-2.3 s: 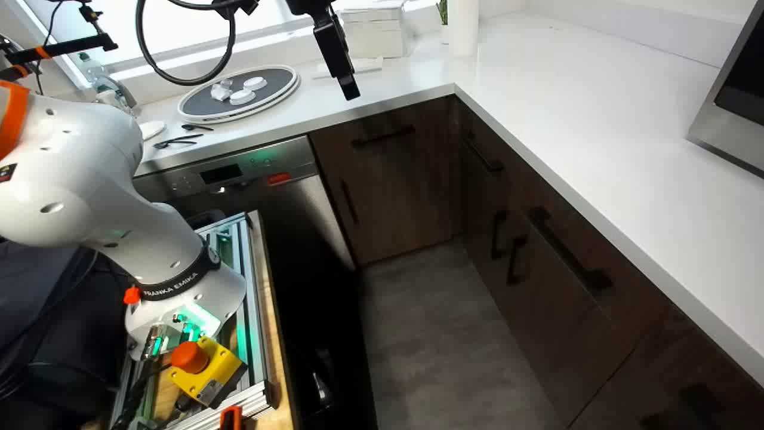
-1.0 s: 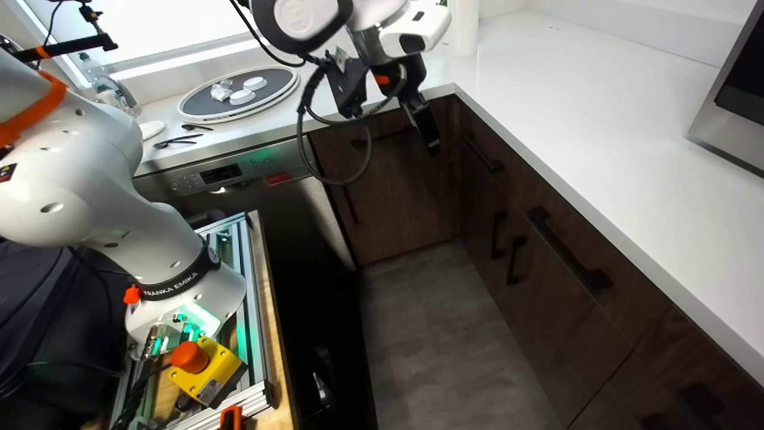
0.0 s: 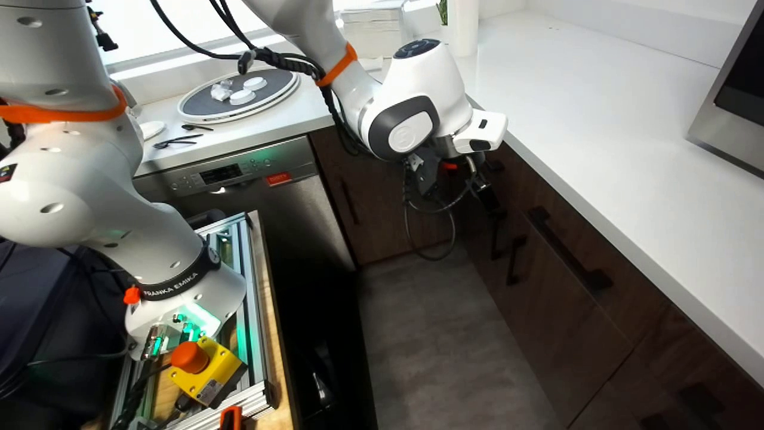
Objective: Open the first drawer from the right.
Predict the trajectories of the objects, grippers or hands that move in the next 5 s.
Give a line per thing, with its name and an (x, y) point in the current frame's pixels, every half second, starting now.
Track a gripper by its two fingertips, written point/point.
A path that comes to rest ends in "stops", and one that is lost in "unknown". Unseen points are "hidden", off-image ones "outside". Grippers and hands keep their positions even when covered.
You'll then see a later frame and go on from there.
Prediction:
dark brown cabinet door: (556, 324) (556, 324) (556, 324) (556, 324) (556, 324) (556, 324) (556, 324) (554, 325) (544, 331) (538, 334) (536, 336)
gripper: (492, 214)/(473, 191) (493, 227)/(475, 203) (506, 243)/(489, 218) (512, 237)/(493, 215) (523, 242)/(504, 220) (527, 245)/(516, 233) (520, 241)/(517, 237) (516, 242)/(514, 239) (492, 255)/(489, 252) (465, 286)/(451, 278) (472, 264)/(435, 253)

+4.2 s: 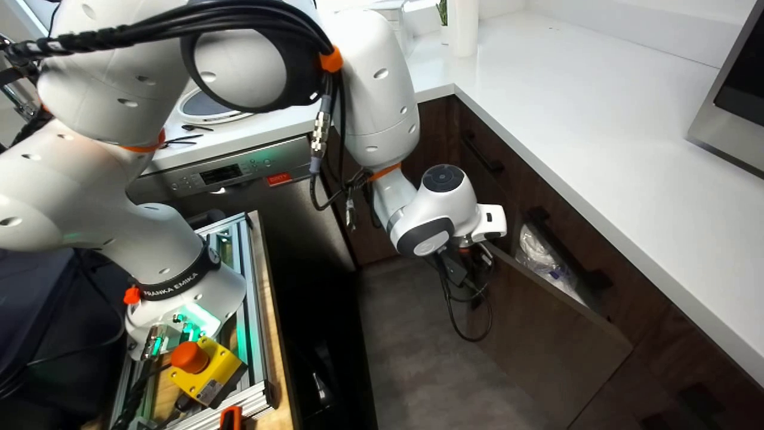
dark brown cabinet door: (540, 333) (537, 335) (535, 337) (534, 338) (534, 338) (534, 338) (532, 340) (526, 347) (520, 362) (518, 389) (535, 414)
gripper: (478, 266)/(474, 264) (463, 291)/(439, 281) (473, 237)/(438, 226) (484, 218)/(467, 211) (483, 235)/(483, 235) (484, 242)/(484, 242) (483, 250)/(483, 249) (477, 268)/(476, 268) (468, 291)/(467, 291) (463, 343)/(462, 343) (465, 366)/(465, 366)

